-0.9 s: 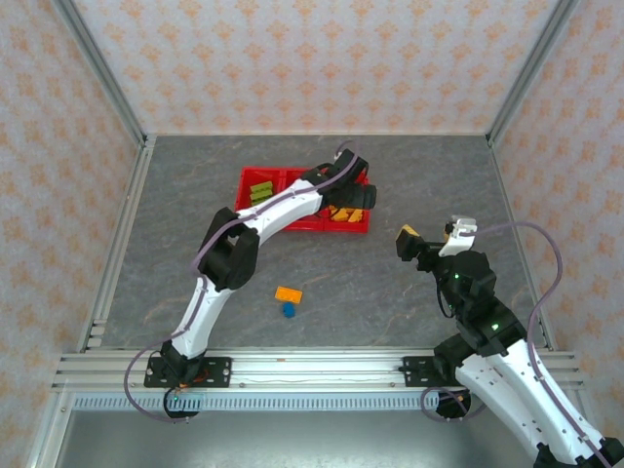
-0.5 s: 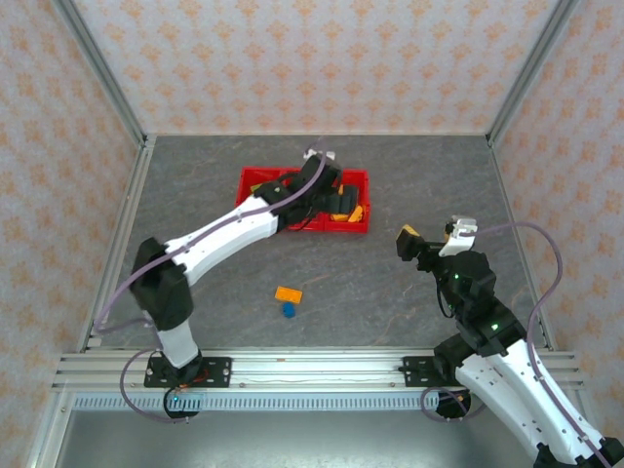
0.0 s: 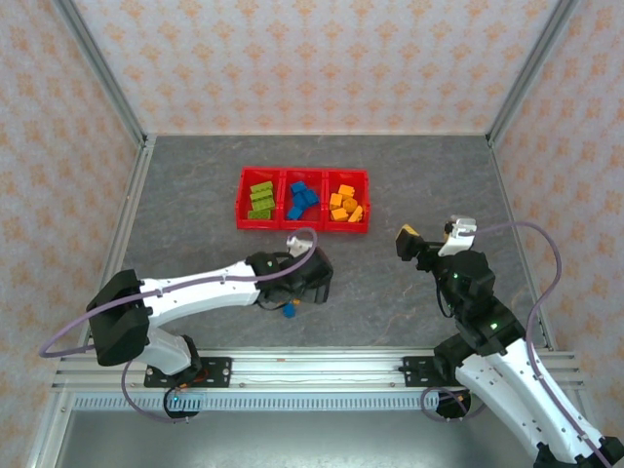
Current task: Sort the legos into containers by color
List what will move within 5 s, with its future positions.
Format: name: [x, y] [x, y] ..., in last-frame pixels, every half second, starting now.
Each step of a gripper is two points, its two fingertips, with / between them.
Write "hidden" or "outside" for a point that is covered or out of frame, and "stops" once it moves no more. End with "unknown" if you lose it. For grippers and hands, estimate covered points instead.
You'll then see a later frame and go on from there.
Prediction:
small blue lego brick: [289, 310] hidden hidden hidden hidden hidden hidden hidden [308, 214] stops
robot's left gripper: [287, 278]/[320, 285] [269, 313]/[296, 313] [274, 316]/[293, 316] [277, 313]/[290, 313] [272, 299]/[279, 298] [273, 262]/[282, 261] [291, 197]/[300, 197] [294, 192]/[310, 193] [271, 195]/[306, 194] [262, 275]/[294, 260] [274, 298]/[296, 275]

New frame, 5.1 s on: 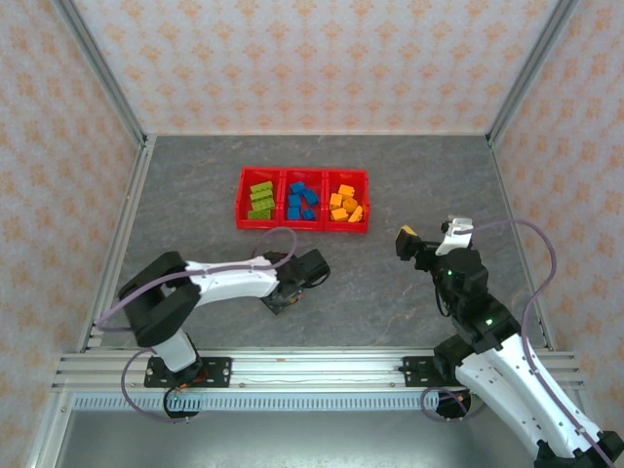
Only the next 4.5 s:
long orange lego brick: [289, 291] hidden hidden hidden hidden [346, 200] stops
robot's left gripper: [277, 299]/[298, 278] [283, 295]/[285, 293] [285, 285]/[289, 283] [313, 194]/[319, 193] [337, 189]/[349, 188] [311, 176]/[343, 176] [207, 204]/[241, 196] [148, 247]/[181, 226] [163, 230]/[198, 219] [168, 219]/[202, 210]
robot's right gripper: [406, 228]/[443, 231] [407, 227]/[444, 230] [406, 229]/[443, 231] [408, 228]/[446, 231] [413, 226]/[451, 231] [415, 226]/[454, 231] [420, 217]/[458, 227] [435, 225]/[468, 238] [425, 211]/[458, 220] [425, 212]/[458, 221]

